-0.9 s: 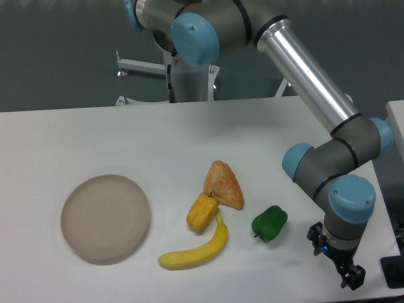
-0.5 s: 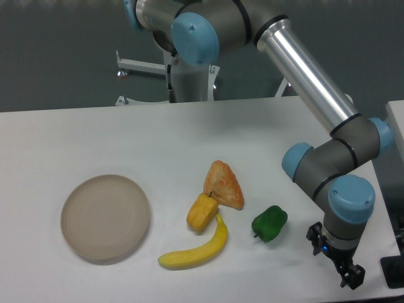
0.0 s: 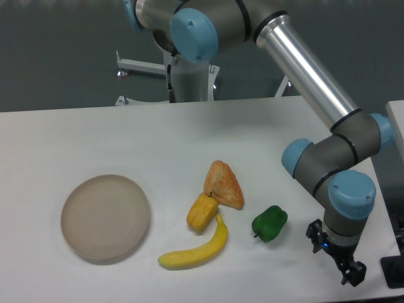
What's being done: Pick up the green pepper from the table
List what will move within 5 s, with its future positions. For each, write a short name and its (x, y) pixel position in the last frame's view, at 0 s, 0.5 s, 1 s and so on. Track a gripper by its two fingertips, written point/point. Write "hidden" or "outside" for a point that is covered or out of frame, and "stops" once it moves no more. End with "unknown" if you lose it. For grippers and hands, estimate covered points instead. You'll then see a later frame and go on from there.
green pepper: (270, 223) (270, 223) (270, 223) (270, 223) (270, 223) (270, 223) (270, 223) (271, 225) (272, 225) (285, 220) (318, 201)
gripper: (345, 280)/(318, 251) (342, 260)/(311, 235) (328, 234)/(295, 213) (310, 223)/(278, 205) (303, 222)/(271, 206) (297, 223)/(266, 206) (294, 223)/(263, 206) (290, 228)/(259, 211) (282, 227)/(266, 217) (293, 223)/(278, 213) (330, 203)/(314, 193)

